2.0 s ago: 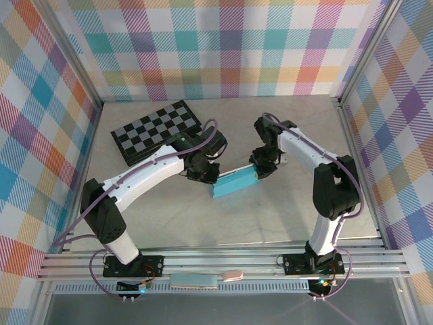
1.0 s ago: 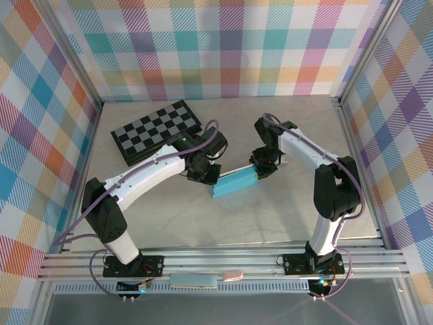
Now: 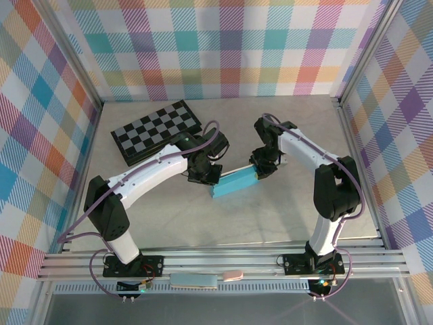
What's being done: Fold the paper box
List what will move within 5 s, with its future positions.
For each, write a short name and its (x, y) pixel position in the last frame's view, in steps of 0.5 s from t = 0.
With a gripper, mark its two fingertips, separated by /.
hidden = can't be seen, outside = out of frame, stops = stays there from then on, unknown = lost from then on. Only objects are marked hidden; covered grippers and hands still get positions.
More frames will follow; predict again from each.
blue paper box: (234, 181) (234, 181) (234, 181) (234, 181) (234, 181) (234, 181) (234, 181) (234, 181) (233, 180) (233, 175) (240, 170)
robot's right gripper: (253, 171)/(256, 177) (253, 172)/(256, 177) (254, 172)/(257, 177) (254, 171)/(257, 177) (254, 171)/(257, 177) (253, 171)/(256, 177) (253, 171)/(256, 177) (252, 170)/(257, 179) (247, 166)/(255, 180) (243, 157)/(252, 175) (251, 151)/(260, 173)

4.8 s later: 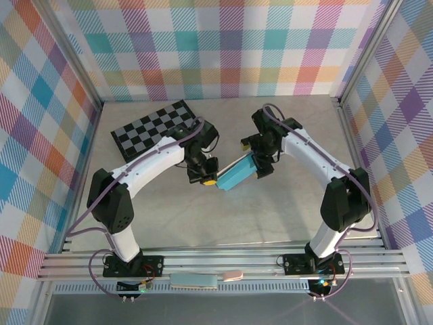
blue paper box: (236, 171) (245, 168) (254, 164) (263, 160) stops
robot's left gripper: (213, 183)/(213, 183) (221, 174)/(221, 174) (231, 166)/(231, 166) (236, 164)/(236, 164) (236, 164)/(236, 164) (236, 164)/(236, 164) (237, 163)/(237, 163) (240, 162)/(240, 162) stops
robot's right gripper: (245, 152)/(255, 173) (257, 151)/(266, 173) (270, 151)/(277, 173) (280, 151)/(286, 173) (289, 143)/(296, 166) (254, 135)/(266, 156) (252, 153)/(261, 168) (252, 157)/(257, 167) stops

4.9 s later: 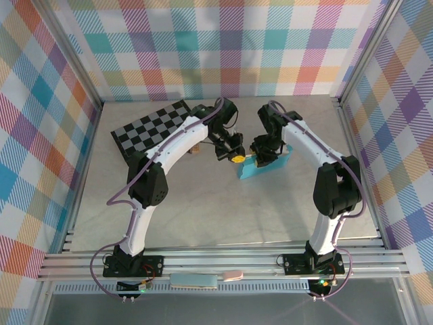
robot's right gripper: (253, 158)/(256, 164) (254, 157)/(256, 163) (254, 157)/(256, 163) (253, 157)/(256, 163) (253, 157)/(255, 163) (251, 153)/(256, 164) stops

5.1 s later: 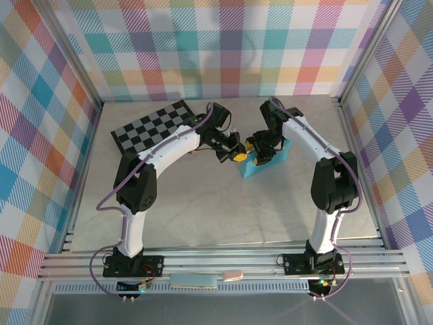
blue paper box: (266, 159) (266, 158) (267, 156) (265, 155) (262, 155) (261, 155) (260, 153) (259, 151) (258, 151) (252, 157) (232, 172)
robot's left gripper: (246, 158)/(246, 158) (230, 152)/(237, 143) (234, 168)/(242, 170) (234, 170)/(250, 181) (219, 143)/(239, 146) (221, 162)/(228, 156) (231, 156)/(245, 152) (229, 167)/(240, 180) (241, 156)/(247, 162) (236, 161)/(240, 167) (218, 168)/(223, 173)
robot's right gripper: (248, 151)/(253, 163) (249, 151)/(253, 160) (252, 150)/(256, 159) (254, 151)/(258, 158) (255, 151)/(259, 158) (254, 151)/(258, 158) (255, 151)/(258, 158) (253, 149)/(257, 156) (253, 148)/(256, 156) (254, 135)/(264, 151) (247, 163)/(257, 171)

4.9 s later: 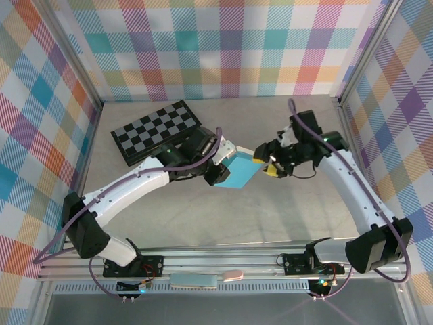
blue paper box: (237, 169) (223, 177) (223, 177) (223, 176) (220, 179) (217, 184) (216, 183) (216, 183) stops
robot's left gripper: (221, 168)/(226, 173) (212, 173)/(218, 177) (213, 171)/(219, 175) (214, 171)/(219, 174) (214, 169)/(220, 172) (216, 169)/(224, 174) (209, 175)/(215, 179) stops
robot's right gripper: (253, 160)/(263, 169) (234, 164)/(243, 175) (235, 155)/(241, 168) (230, 154)/(236, 167) (229, 153)/(235, 165) (231, 161)/(238, 171) (231, 162)/(237, 172) (231, 158)/(238, 170) (229, 154)/(236, 166) (228, 160)/(234, 171) (228, 164)/(235, 175)

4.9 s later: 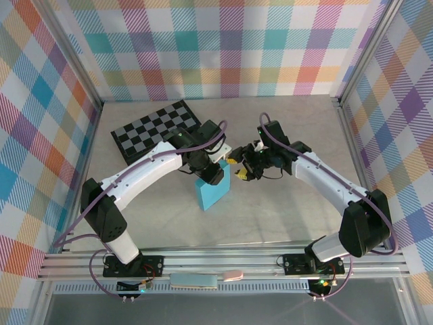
robot's left gripper: (209, 173)/(216, 179) (210, 175)/(215, 179) (214, 179)/(215, 185) (216, 177)/(217, 184) (216, 177)/(217, 183) (216, 177)/(217, 183) (217, 177)/(218, 183) (218, 177)/(219, 183) (217, 176)/(219, 182) stops
robot's right gripper: (228, 164)/(235, 174) (234, 161)/(242, 173) (248, 155)/(252, 165) (242, 166)/(244, 174) (237, 165)/(238, 170) (238, 170)/(238, 170) (239, 171)/(239, 171) (240, 170)/(240, 170) (238, 169)/(238, 169) (237, 166)/(237, 166) (236, 164)/(236, 164)

